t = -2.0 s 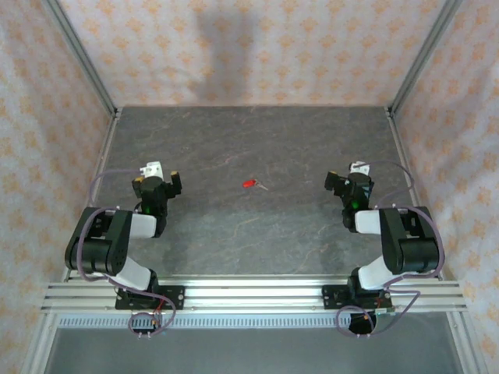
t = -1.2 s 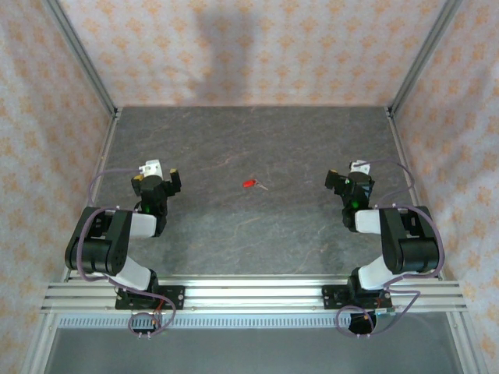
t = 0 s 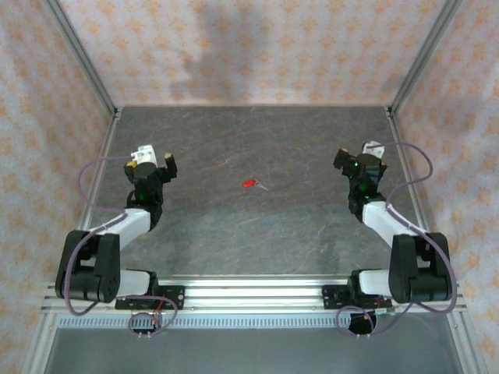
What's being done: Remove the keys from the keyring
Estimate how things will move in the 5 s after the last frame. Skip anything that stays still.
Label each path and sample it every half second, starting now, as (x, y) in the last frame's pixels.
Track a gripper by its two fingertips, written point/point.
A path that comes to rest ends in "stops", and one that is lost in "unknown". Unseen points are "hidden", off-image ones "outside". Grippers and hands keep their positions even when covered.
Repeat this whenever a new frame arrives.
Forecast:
keyring with keys and red tag: (253, 184) (253, 184) (253, 184) (253, 184) (253, 184) (253, 184) (252, 184) (250, 183) (249, 175) (249, 161) (259, 170)
robot's left gripper: (137, 162)/(165, 156) (161, 135)/(177, 129) (230, 155)/(240, 157) (250, 175)/(260, 181) (252, 175)/(261, 182) (253, 177)/(260, 183) (254, 179)/(258, 183) (255, 180)/(255, 180) (251, 167)/(251, 167) (250, 152)/(250, 153) (260, 161)/(261, 161)
robot's right gripper: (346, 152)/(373, 162) (343, 141)/(359, 154) (322, 166)/(336, 177) (319, 178)/(333, 188) (319, 180)/(333, 190) (319, 181)/(334, 191) (319, 181)/(334, 191) (319, 181)/(334, 191) (313, 183)/(328, 192) (308, 172)/(319, 178) (293, 166)/(300, 167)

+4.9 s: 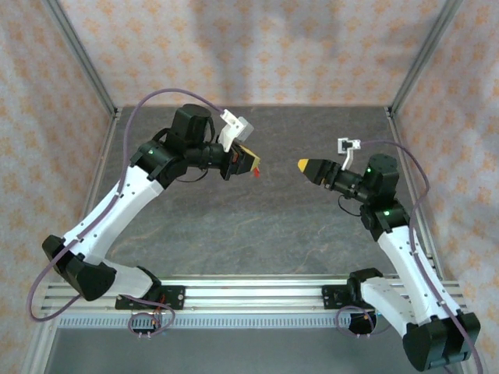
keyring with keys and red tag: (257, 169) (270, 172) (274, 168) (276, 166) (276, 165) (275, 164) (274, 163) (273, 162) (272, 161) (270, 159) (270, 155)
robot's left gripper: (258, 160)/(258, 160) (271, 161)/(271, 162) (274, 159)/(274, 160) (278, 156)/(278, 157) (278, 157)/(278, 157) (278, 157)/(278, 157) (276, 151)/(276, 151) (274, 148)/(274, 149) (272, 148)/(272, 149) (271, 146)/(271, 147) (270, 144)/(270, 144)
robot's right gripper: (300, 163)/(308, 165) (275, 177)/(279, 171) (271, 173)/(275, 165) (270, 175)/(271, 167) (276, 176)/(276, 169) (276, 176)/(276, 170) (274, 172)/(273, 167) (274, 170)/(273, 165) (276, 168)/(275, 165) (279, 161)/(275, 159) (276, 159)/(273, 158)

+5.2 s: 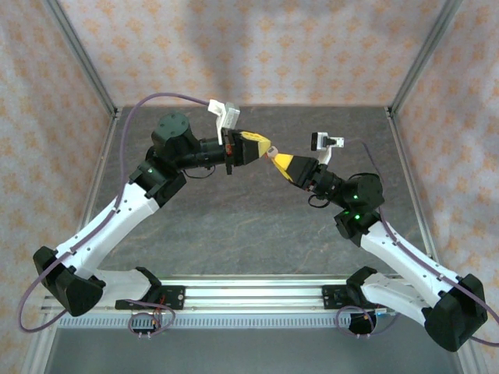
keyring with keys and red tag: (270, 153) (267, 152) (267, 153) (268, 152) (266, 153) (267, 151) (269, 153) (271, 169) (274, 175) (274, 183) (274, 188)
robot's left gripper: (269, 142)/(269, 142) (268, 140)/(268, 140) (269, 140)/(269, 140) (267, 141)/(267, 141) (266, 141)/(266, 141) (266, 140)/(266, 141) (265, 140)/(265, 140) (250, 146)/(257, 155) (235, 176)/(247, 186) (241, 185)/(252, 199) (251, 190)/(261, 207)
robot's right gripper: (276, 157)/(274, 156) (275, 155)/(273, 155) (276, 153)/(273, 154) (276, 148)/(272, 150) (275, 147)/(271, 150) (273, 149)/(270, 151) (270, 152)/(270, 152) (273, 161)/(273, 161) (275, 171)/(276, 171) (278, 179)/(279, 179) (279, 183)/(279, 183)

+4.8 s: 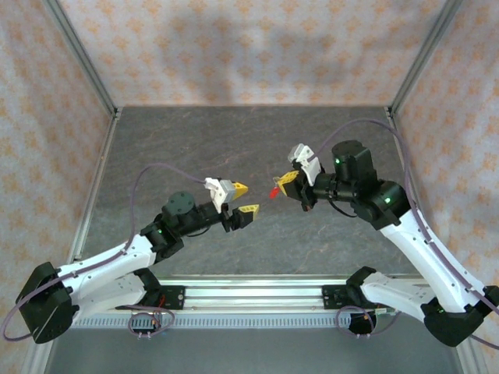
keyring with keys and red tag: (274, 189) (275, 186) (276, 180) (272, 172) (268, 173) (268, 178) (266, 176) stops
robot's left gripper: (248, 189)/(258, 205) (251, 185)/(261, 200) (252, 176)/(263, 192) (251, 172)/(263, 188) (254, 177)/(262, 189) (259, 176)/(266, 187) (263, 176)/(267, 183) (265, 179)/(265, 179) (263, 176)/(263, 176) (255, 179)/(257, 183) (255, 177)/(260, 185)
robot's right gripper: (280, 183)/(280, 182) (278, 181)/(278, 181) (279, 173)/(279, 173) (275, 164)/(275, 164) (271, 167)/(271, 167) (271, 172)/(271, 172) stops

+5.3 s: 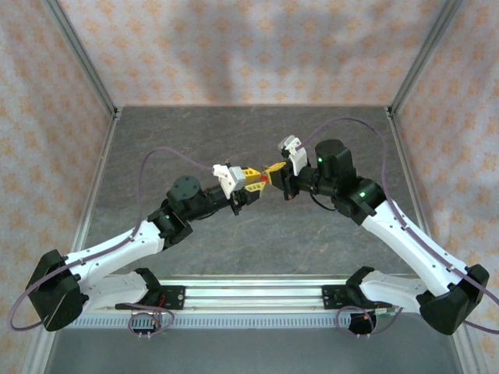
robot's left gripper: (260, 174)/(265, 182) (263, 176)/(266, 181) (265, 175)/(265, 175) (258, 172)/(261, 176) (258, 169)/(264, 179) (265, 174)/(266, 175) (265, 172)/(265, 172) (258, 169)/(258, 170) (250, 174)/(254, 179) (249, 167)/(257, 178) (258, 168)/(264, 177)

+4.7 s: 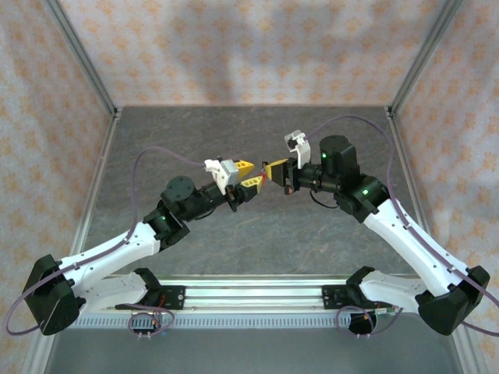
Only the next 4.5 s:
robot's left gripper: (254, 166)/(262, 177) (259, 169)/(263, 175) (262, 172)/(262, 172) (258, 174)/(258, 174) (254, 173)/(260, 182) (260, 167)/(265, 175) (263, 170)/(263, 170) (259, 170)/(259, 171) (250, 173)/(255, 179) (245, 170)/(256, 185)

